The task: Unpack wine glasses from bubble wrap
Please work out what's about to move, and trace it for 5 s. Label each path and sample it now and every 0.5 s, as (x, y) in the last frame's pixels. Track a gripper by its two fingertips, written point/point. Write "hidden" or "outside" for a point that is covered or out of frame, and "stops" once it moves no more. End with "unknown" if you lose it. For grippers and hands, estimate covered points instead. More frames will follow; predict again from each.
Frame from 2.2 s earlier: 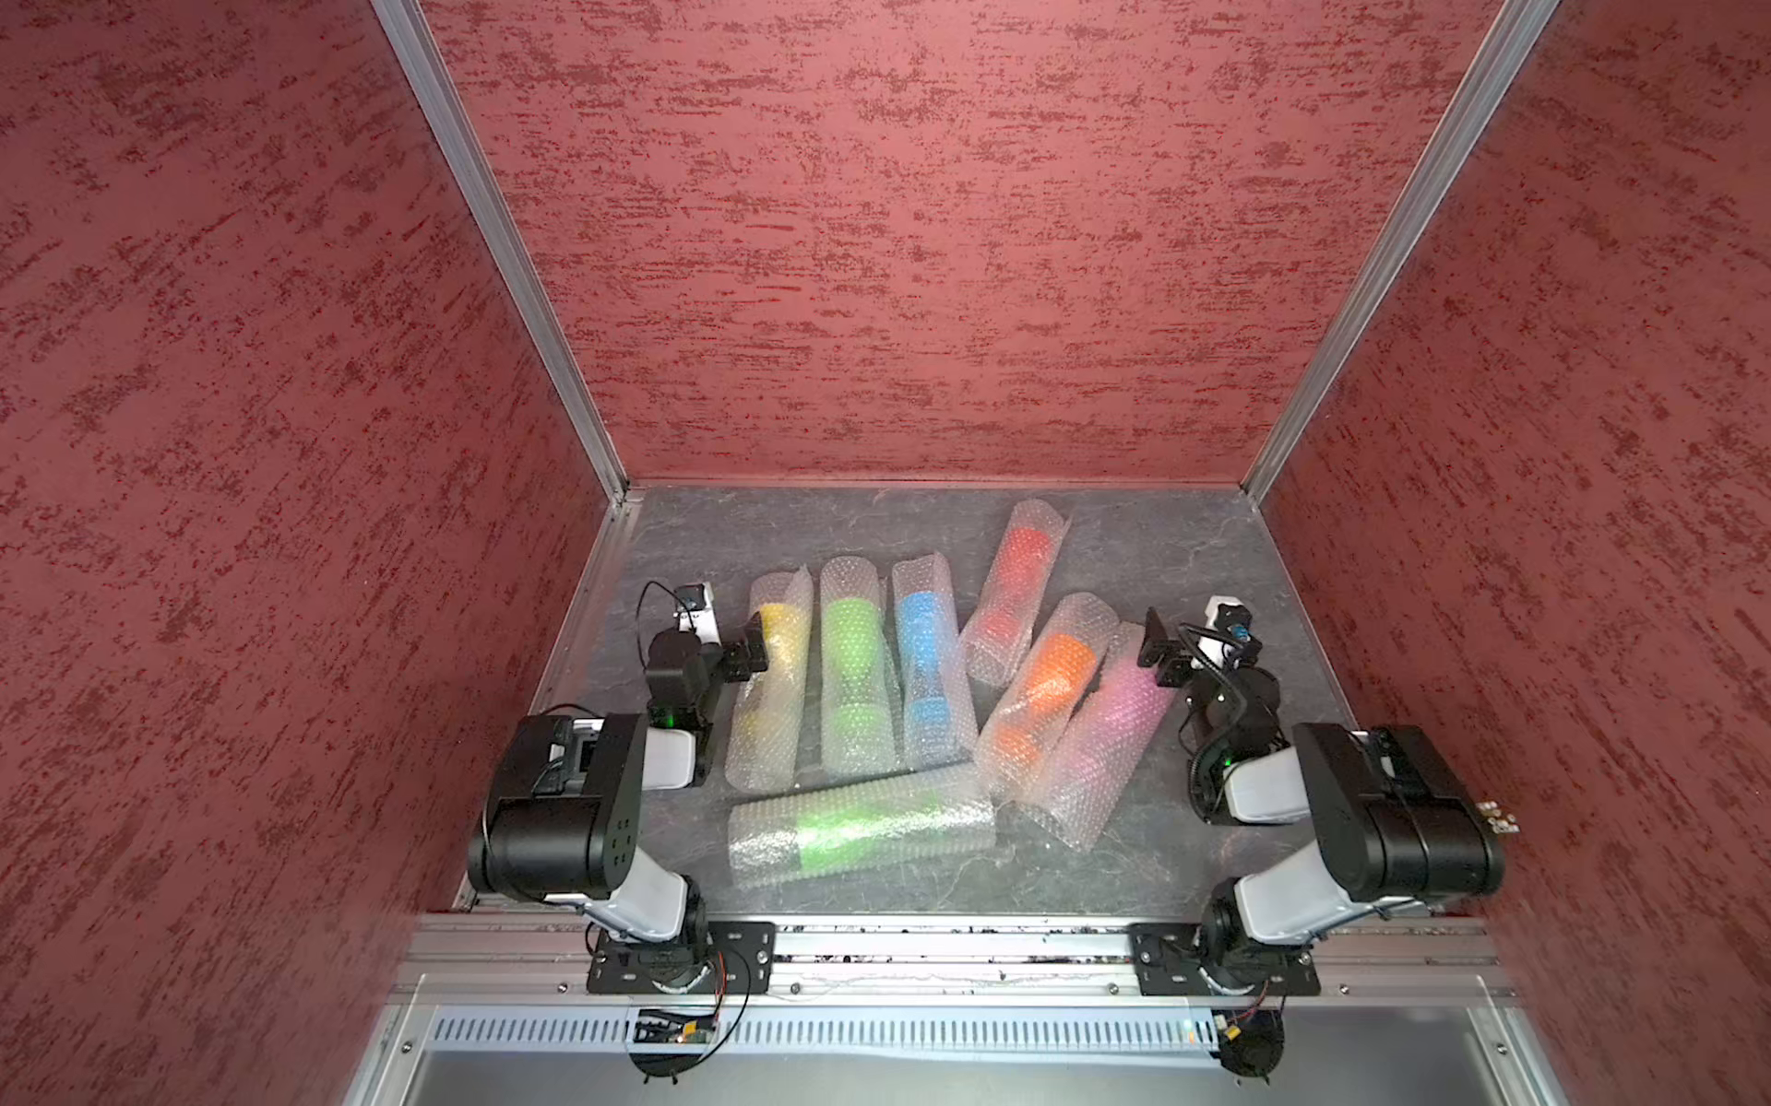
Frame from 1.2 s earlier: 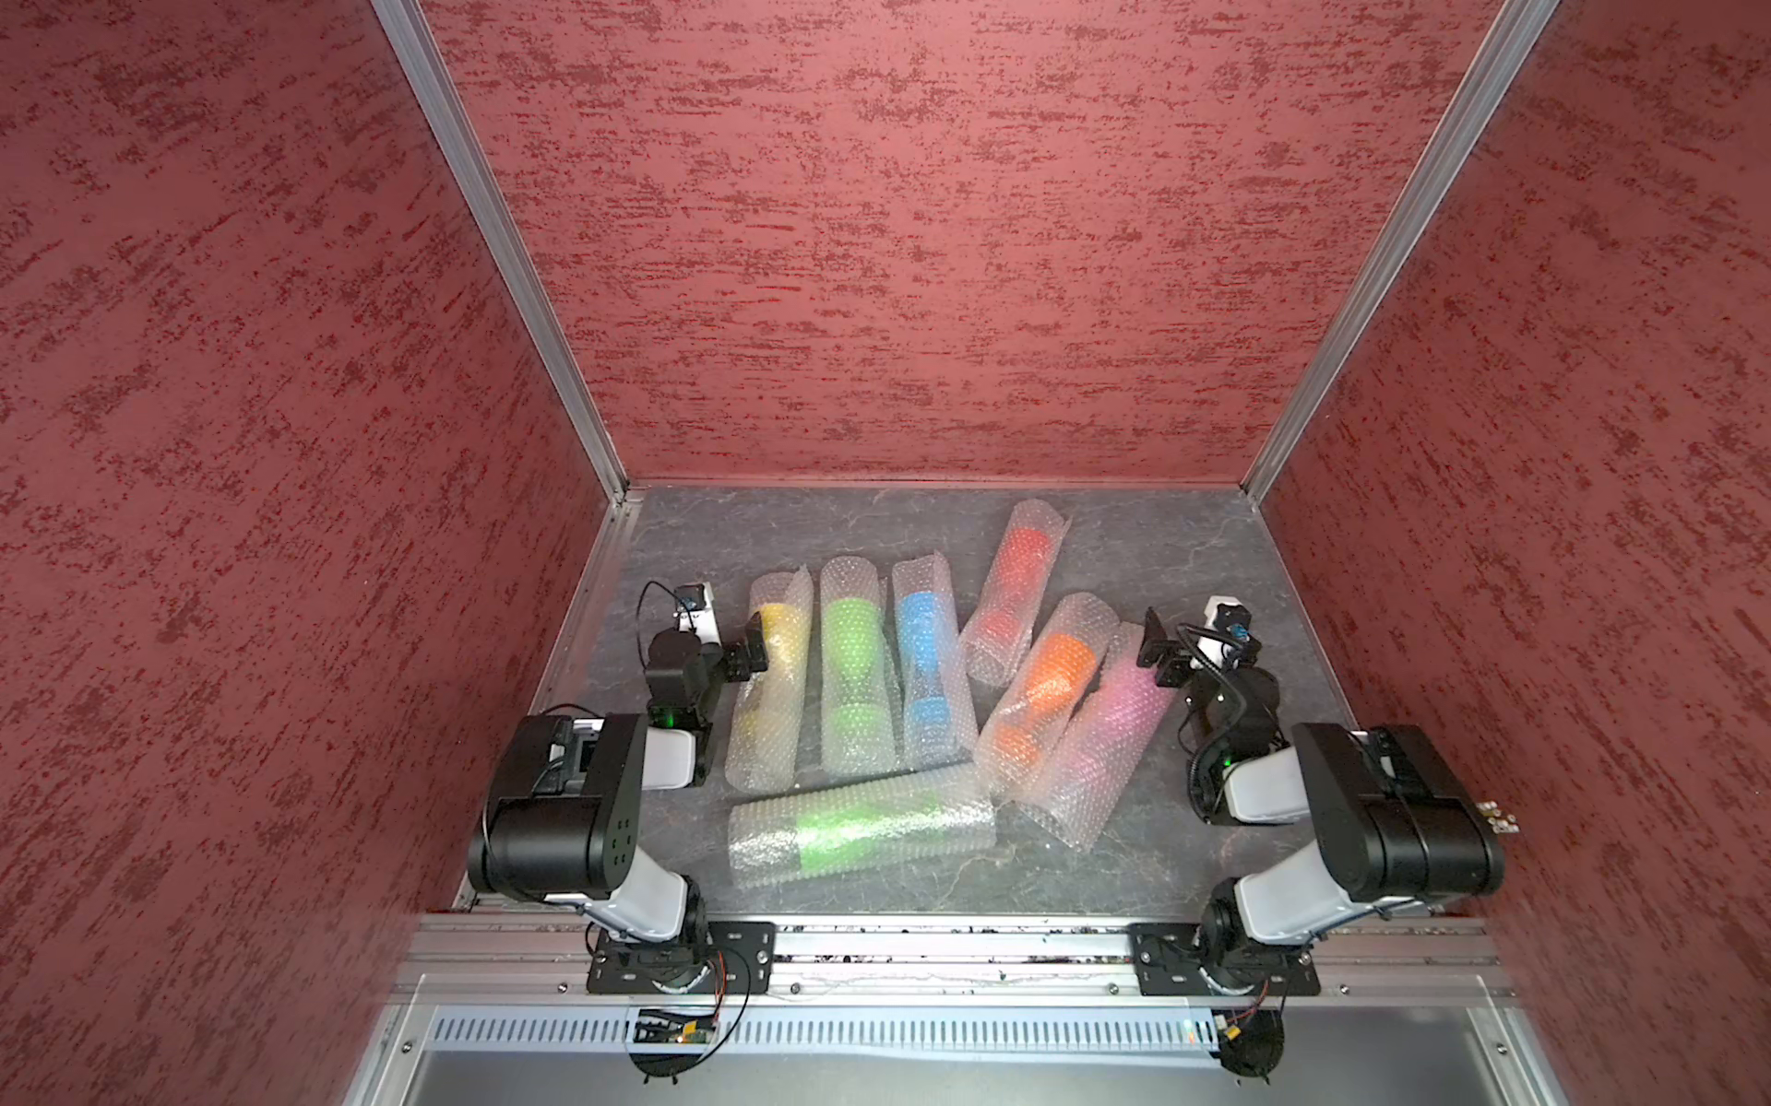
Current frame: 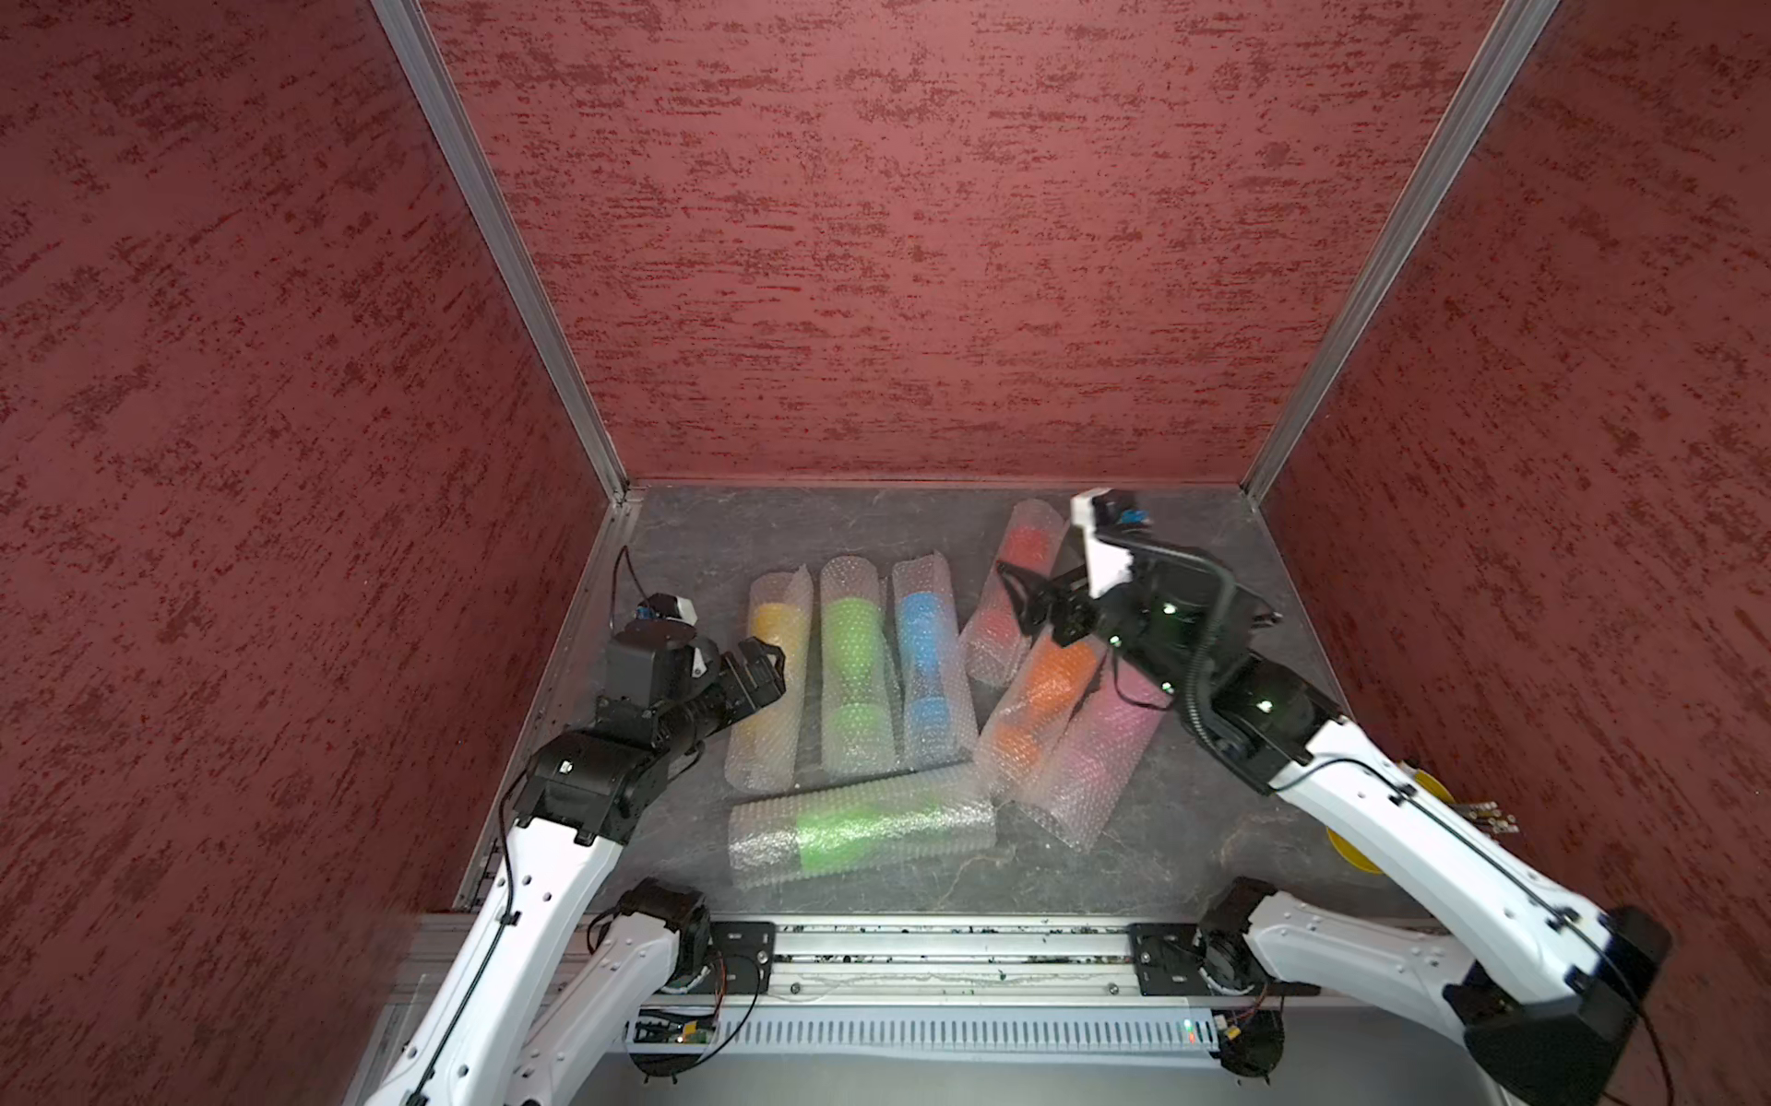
green wine glass: (855, 827) (855, 824) (855, 821) (864, 813) (909, 774) (918, 743) (907, 739) (928, 718) stops
clear bubble wrap sheet: (861, 827) (861, 824) (861, 821) (870, 813) (915, 776) (923, 746) (916, 742) (939, 727) stops
bubble-wrapped yellow glass: (772, 680) (772, 679) (772, 678) (774, 674) (783, 651) (776, 629) stops
bubble-wrapped green glass: (855, 666) (855, 666) (855, 666) (856, 664) (862, 644) (866, 611) (866, 600) (878, 585) (880, 568) stops
bubble-wrapped blue glass: (933, 661) (933, 661) (933, 661) (933, 660) (934, 648) (935, 618) (935, 608) (944, 597) (957, 584) (971, 575) (969, 573)
bubble-wrapped red glass: (1013, 592) (1013, 592) (1013, 592) (1013, 592) (1014, 592) (1017, 592) (1018, 592) (1023, 585) (1032, 574) stops
bubble-wrapped orange glass: (1043, 697) (1043, 697) (1043, 697) (1047, 693) (1064, 673) (1068, 655) (1068, 650) (1080, 648) (1092, 646) stops
bubble-wrapped pink glass: (1104, 735) (1104, 735) (1104, 735) (1106, 735) (1118, 737) (1119, 740) (1118, 741) (1128, 743) (1140, 744) stops
robot's left gripper: (716, 687)/(781, 653) (696, 707)/(766, 676) (678, 704)/(752, 673) (682, 703)/(754, 672) (693, 701)/(765, 673) (699, 702)/(772, 675) (696, 703)/(769, 675) (697, 703)/(769, 675) (699, 702)/(770, 674) (701, 702)/(773, 675) (810, 726)/(877, 715)
robot's right gripper: (999, 566)/(1067, 534) (881, 841)/(891, 751) (866, 870)/(866, 787) (867, 843)/(876, 771) (922, 801)/(944, 746) (932, 736)/(973, 700) (889, 772)/(927, 715) (930, 762)/(962, 729) (970, 703)/(1014, 700) (914, 699)/(963, 723) (944, 686)/(978, 689)

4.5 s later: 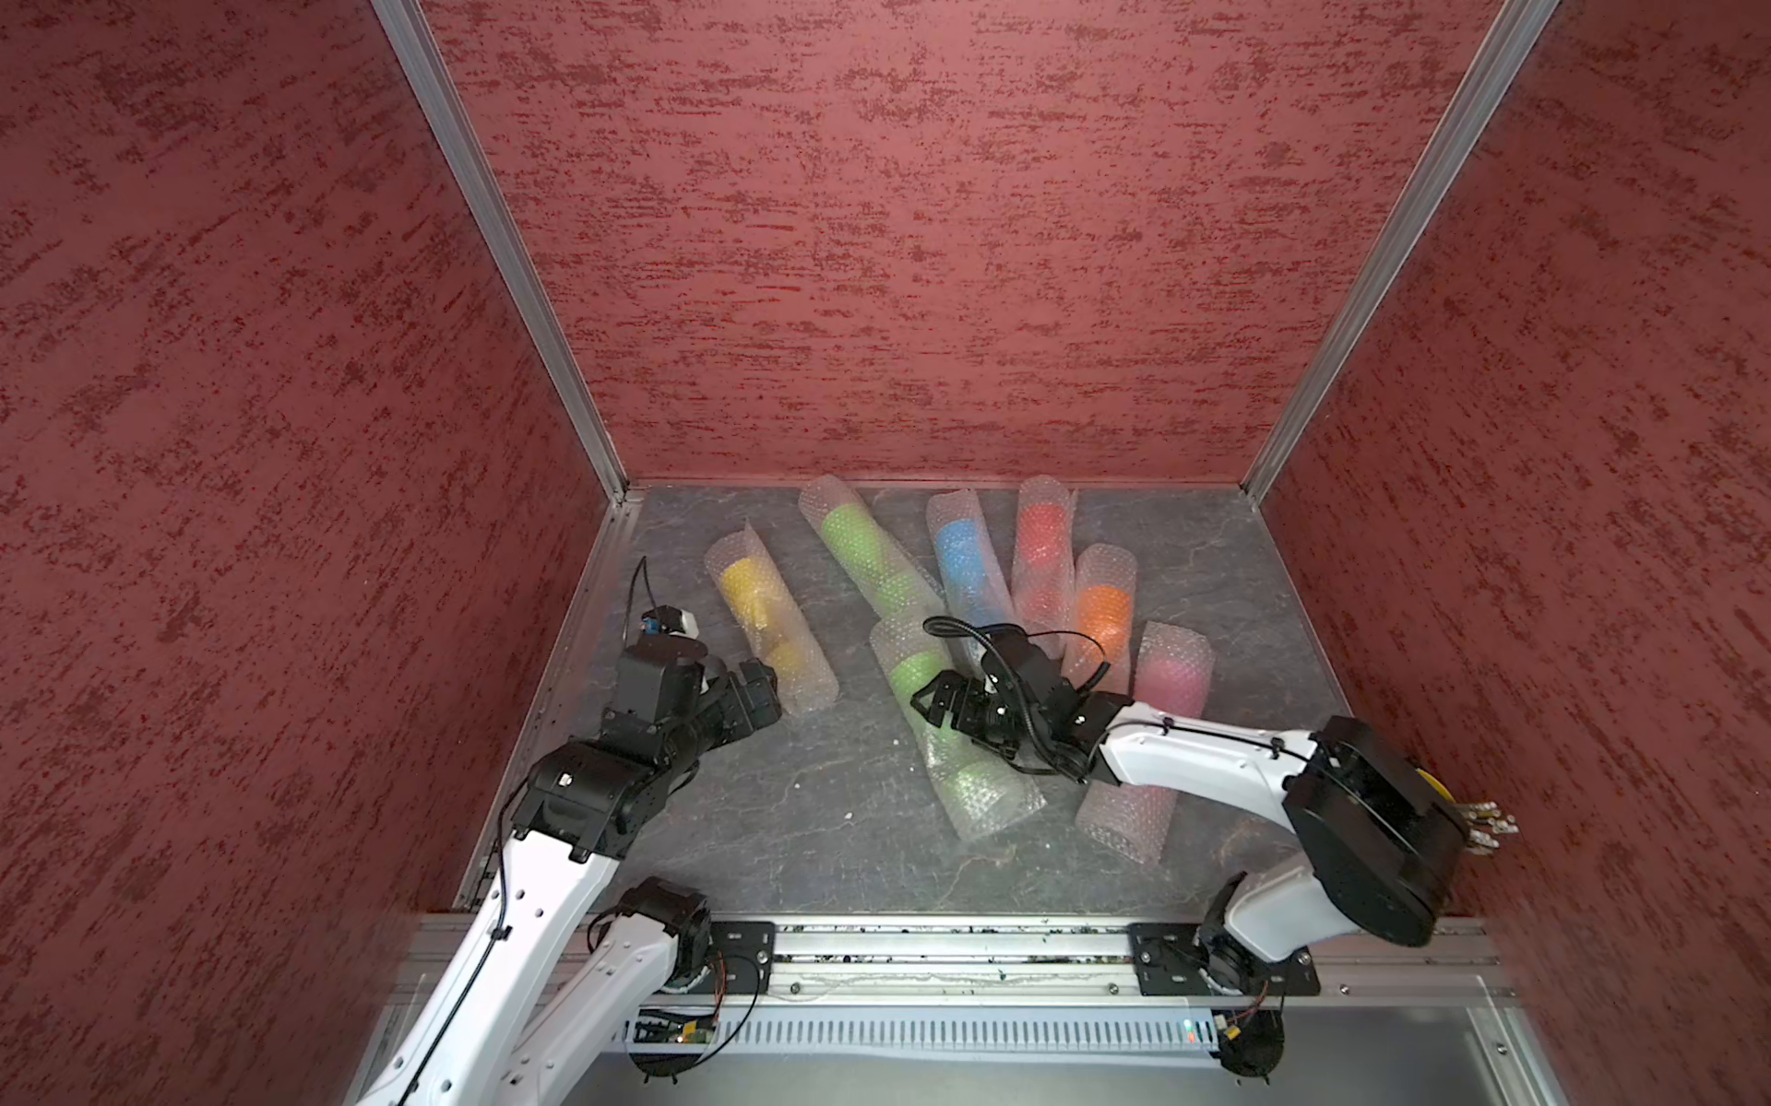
clear bubble wrap sheet: (957, 724) (948, 729) (950, 732) (952, 734) (952, 735) (953, 736) (931, 737) stops
robot's left gripper: (701, 702)/(773, 675) (810, 726)/(876, 715) (858, 736)/(919, 726) (864, 747)/(930, 737) (891, 758)/(949, 751) (883, 771)/(940, 766) (852, 775)/(907, 766) (859, 750)/(921, 743) (896, 766)/(935, 762) (892, 755)/(893, 754) (889, 756)/(891, 755)
robot's right gripper: (914, 699)/(963, 723) (944, 686)/(978, 689) (967, 721)/(982, 719) (954, 731)/(955, 731) (948, 710)/(974, 705) (958, 723)/(990, 713) (958, 738)/(959, 738) (942, 728)/(943, 728) (940, 730)/(940, 730) (961, 720)/(962, 719) (974, 715)/(975, 715)

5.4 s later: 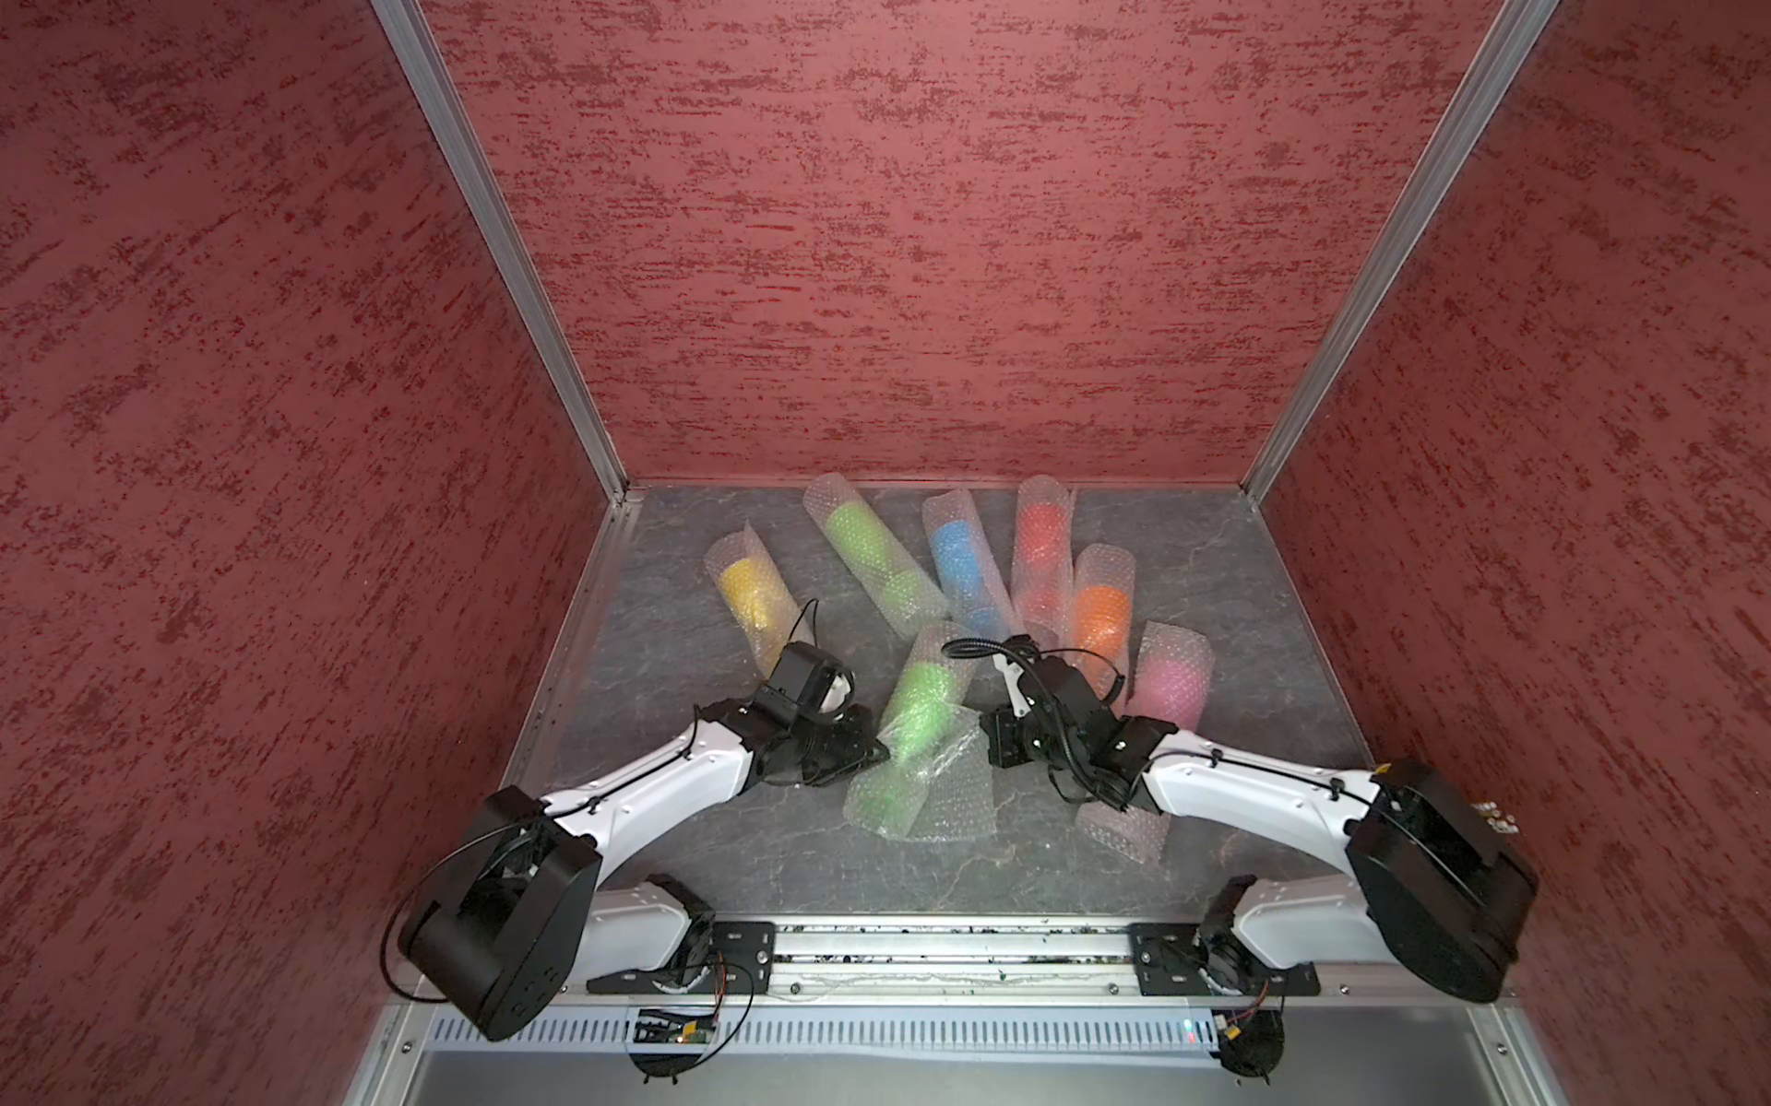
clear bubble wrap sheet: (924, 735) (937, 734) (953, 738) (963, 742) (963, 744) (941, 737) (934, 739) (933, 745) (928, 748) (921, 757) (924, 769)
robot's left gripper: (883, 757)/(885, 756) (866, 766)/(867, 765) (847, 789)/(881, 774) (896, 725)/(935, 717) (946, 711)/(982, 703) (833, 739)/(871, 721) (773, 710)/(817, 686) (846, 695)/(896, 687) (840, 745)/(887, 734) (798, 758)/(838, 733) (794, 790)/(836, 764)
robot's right gripper: (984, 719)/(985, 718) (1007, 726)/(1009, 726) (1020, 719)/(1021, 719) (1010, 729)/(1010, 729) (1018, 722)/(1019, 722) (1030, 728)/(1032, 728) (1036, 714)/(1052, 716) (1008, 678)/(1019, 678) (992, 718)/(999, 718) (1021, 725)/(1028, 725) (1036, 756)/(1044, 757)

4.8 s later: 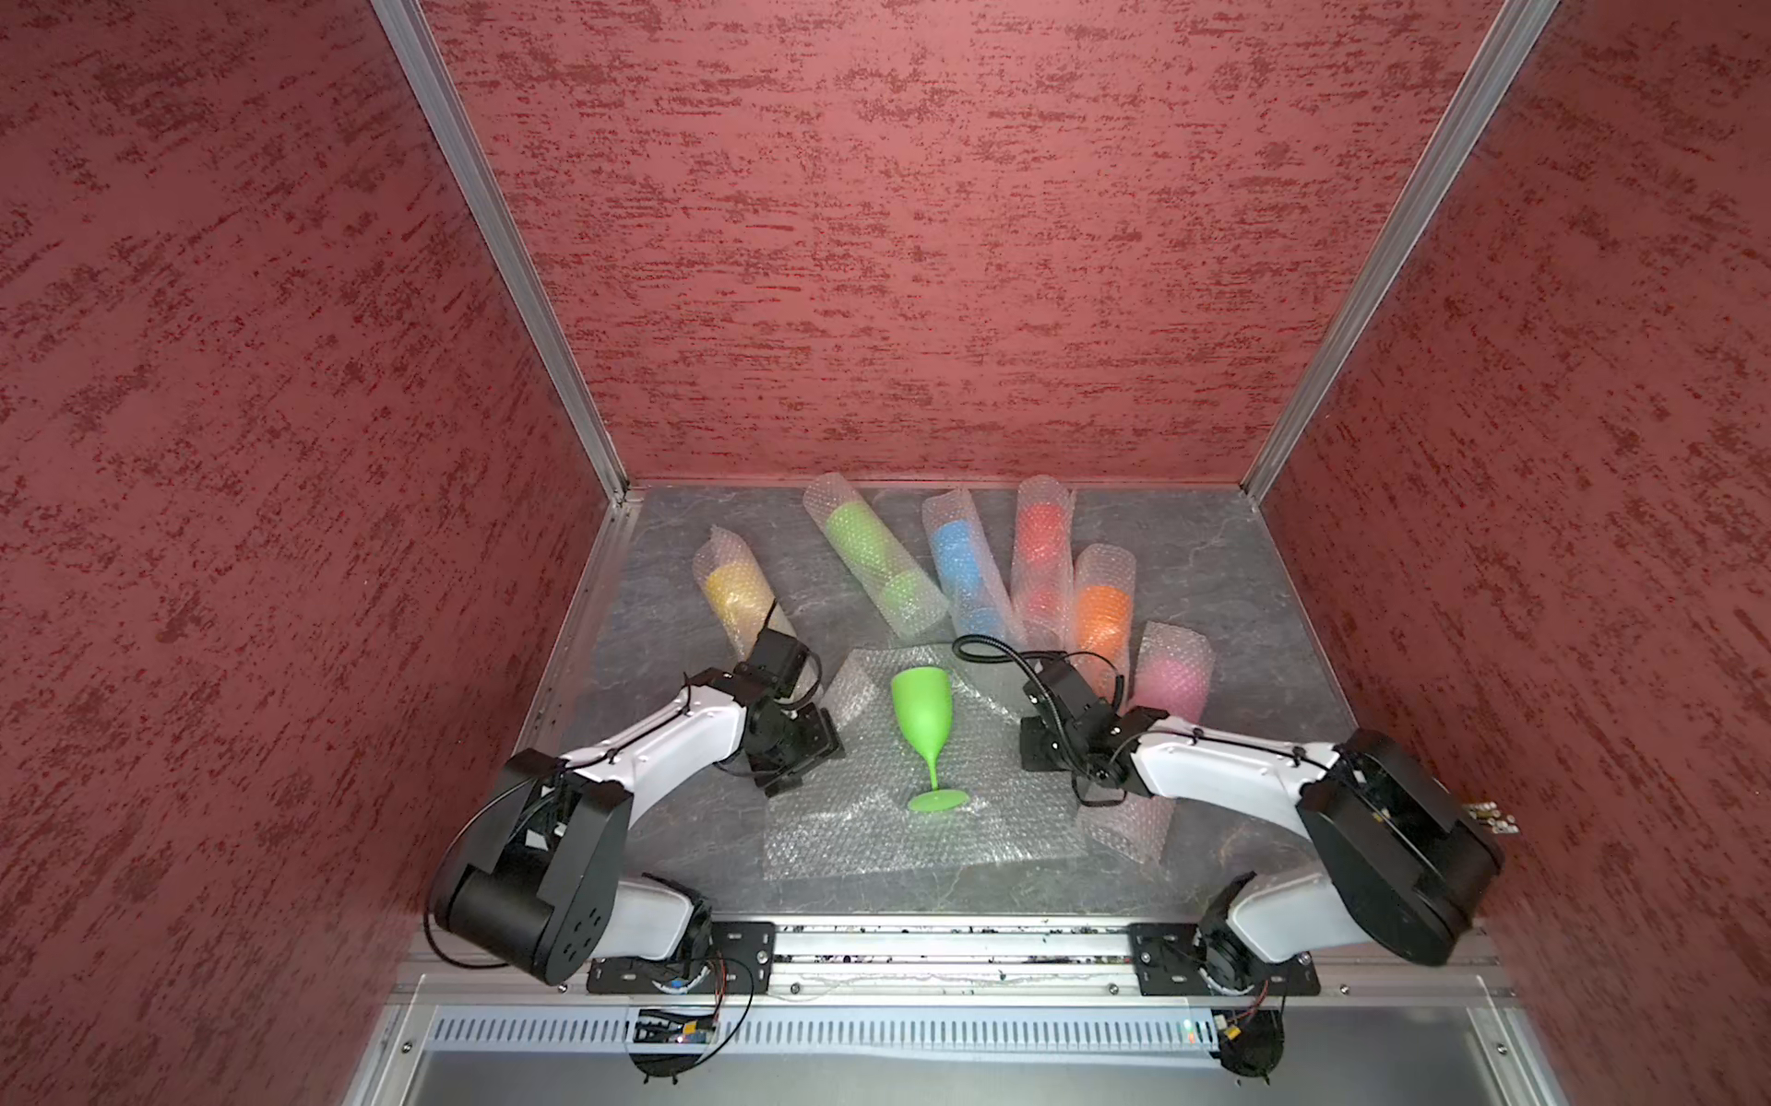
green wine glass: (927, 727) (929, 738) (930, 741) (930, 741) (930, 741) (928, 741) (909, 717) (866, 643) (817, 559) (783, 498) (778, 509)
robot's left gripper: (802, 780)/(843, 755) (782, 778)/(825, 751) (830, 686)/(891, 666) (892, 718)/(955, 714) (904, 724)/(962, 720) (907, 721)/(956, 717) (887, 685)/(939, 681) (850, 568)/(902, 576) (785, 491)/(833, 493) (748, 485)/(792, 483) (747, 490)/(793, 488)
robot's right gripper: (1029, 739)/(1037, 739) (1029, 764)/(1046, 765) (1003, 693)/(1056, 693) (1048, 669)/(1114, 676) (1058, 669)/(1125, 676) (1065, 663)/(1128, 671) (1065, 640)/(1126, 647) (1045, 627)/(1103, 624) (1019, 627)/(1072, 621) (1010, 633)/(1062, 627) (1008, 639)/(1059, 632)

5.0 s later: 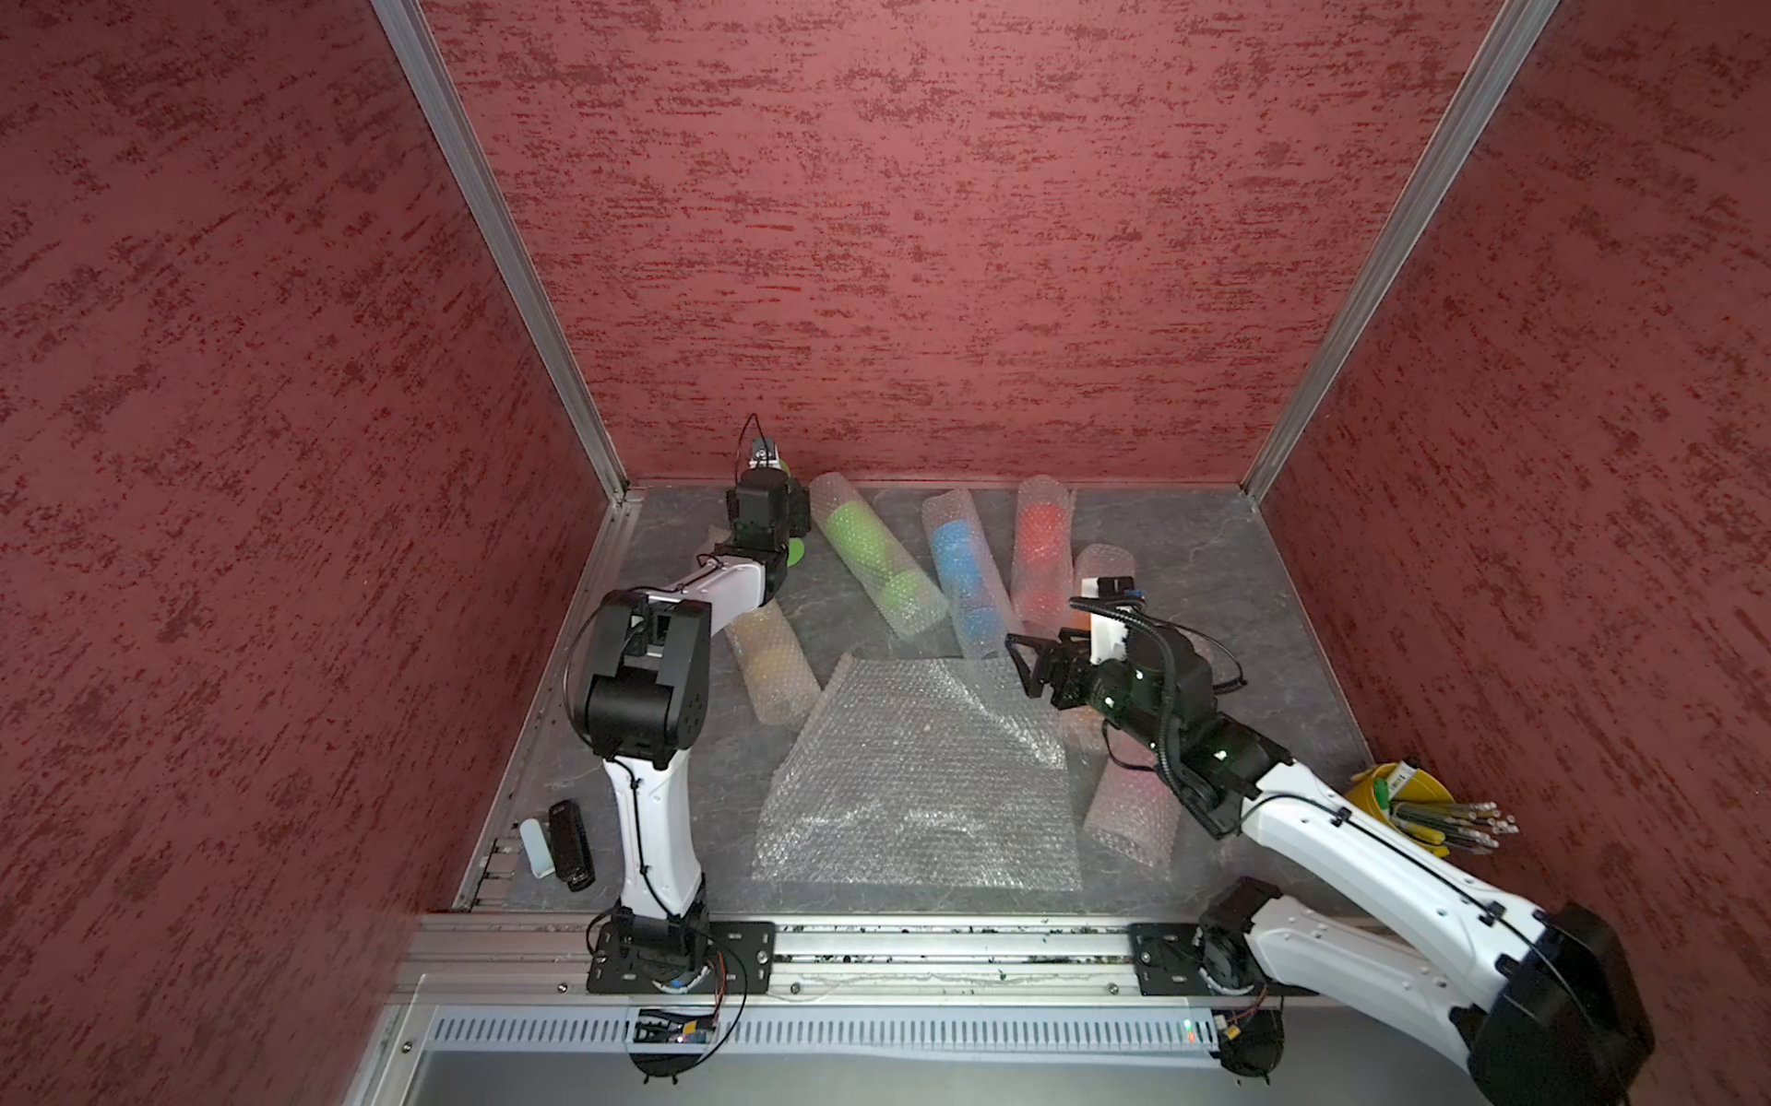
bubble-wrapped yellow glass: (756, 628) (756, 628) (756, 628) (756, 628) (756, 628) (756, 628) (756, 631) (732, 638) (723, 633) (824, 670) (901, 741)
robot's left gripper: (747, 490)/(793, 488) (729, 493)/(789, 487) (686, 465)/(754, 449) (643, 564)/(698, 518) (685, 626)/(725, 576) (703, 618)/(747, 573) (711, 612)/(756, 574) (697, 619)/(729, 586) (620, 611)/(648, 566) (785, 613)/(828, 587) (878, 674)/(925, 665)
robot's right gripper: (1008, 639)/(1059, 632) (1008, 649)/(1060, 642) (1016, 642)/(1070, 638) (1027, 645)/(1080, 644) (1020, 650)/(1073, 651) (1013, 658)/(1067, 658) (1001, 652)/(1055, 651) (1000, 652)/(1053, 650) (1013, 646)/(1065, 643) (990, 653)/(1031, 646) (945, 679)/(985, 672)

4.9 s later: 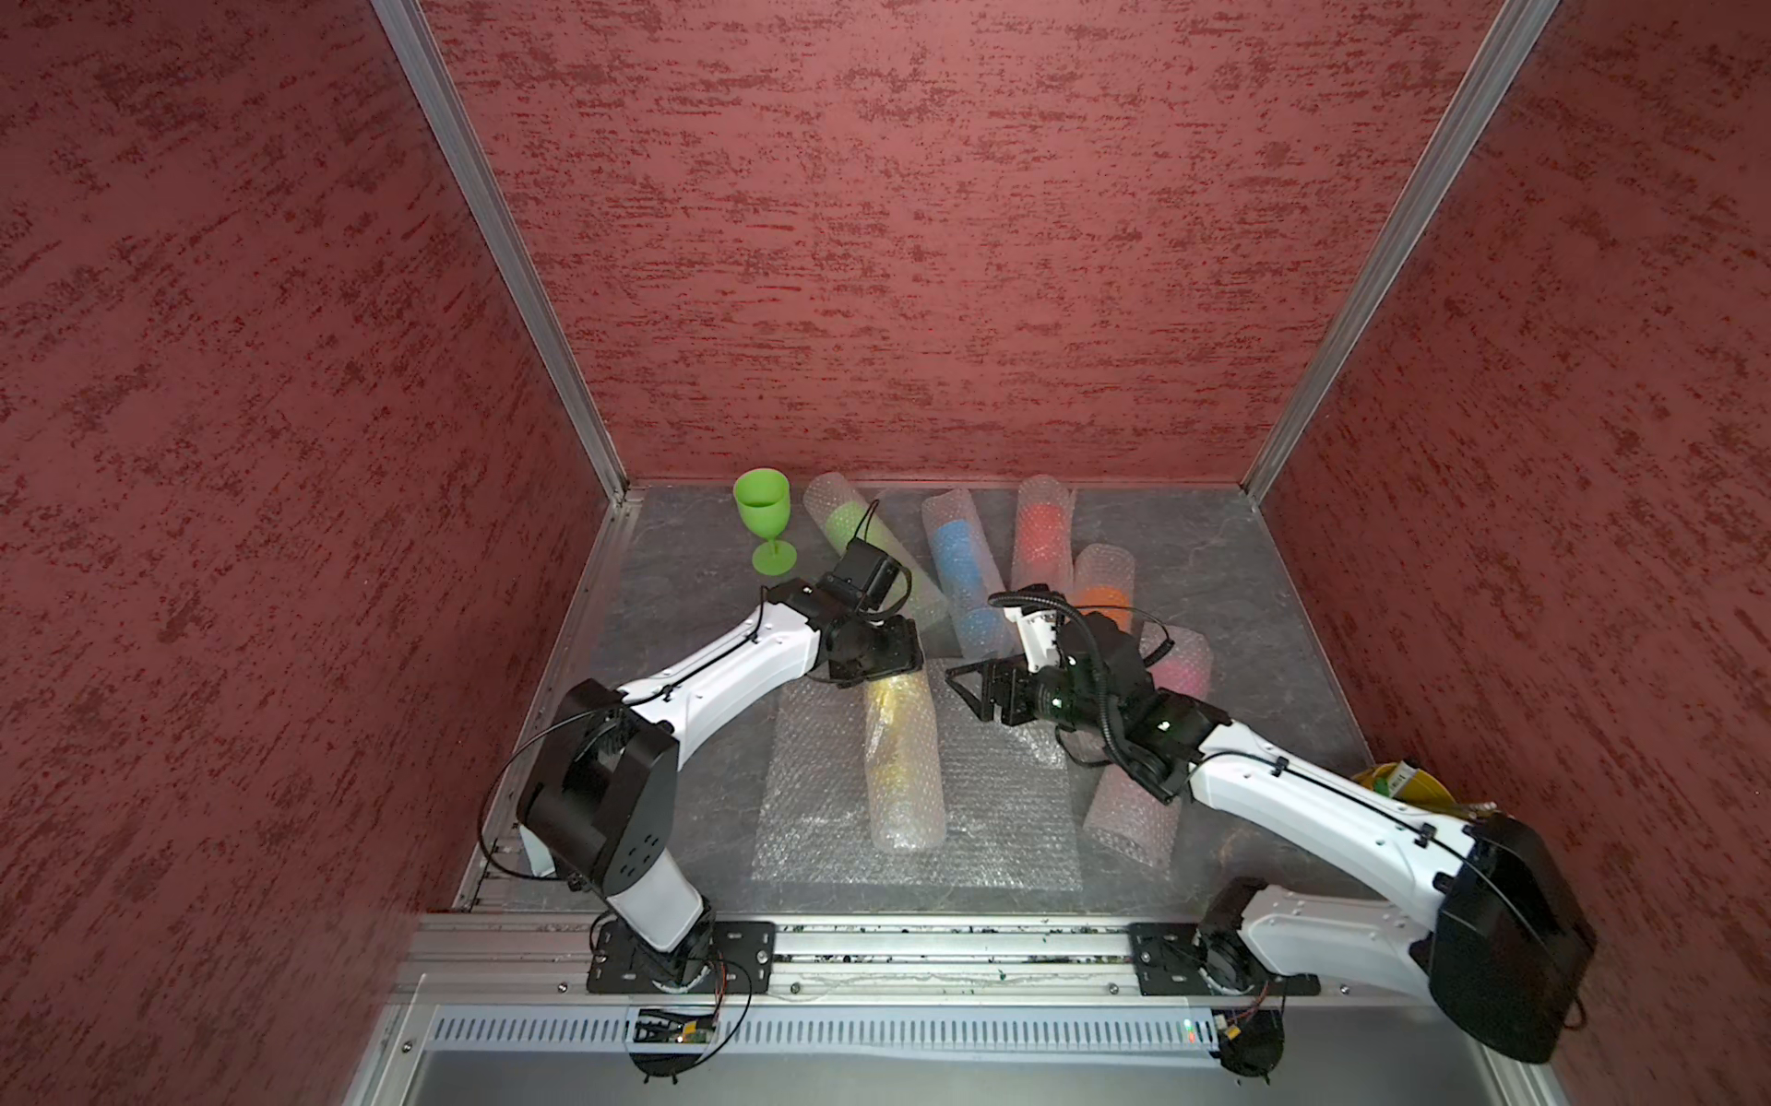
robot's left gripper: (875, 671)/(920, 660) (878, 690)/(941, 678) (844, 660)/(904, 635) (823, 723)/(884, 696) (787, 710)/(845, 678) (807, 729)/(868, 703) (828, 746)/(889, 725) (854, 753)/(903, 736) (887, 741)/(900, 736) (885, 732)/(888, 731) (868, 745)/(904, 731)
robot's right gripper: (946, 677)/(985, 668) (952, 683)/(998, 682) (932, 712)/(976, 705) (898, 725)/(944, 711) (868, 723)/(914, 712) (892, 734)/(919, 726) (919, 730)/(920, 730) (916, 720)/(918, 720) (915, 718)/(916, 718) (923, 712)/(924, 712) (929, 712)/(929, 712)

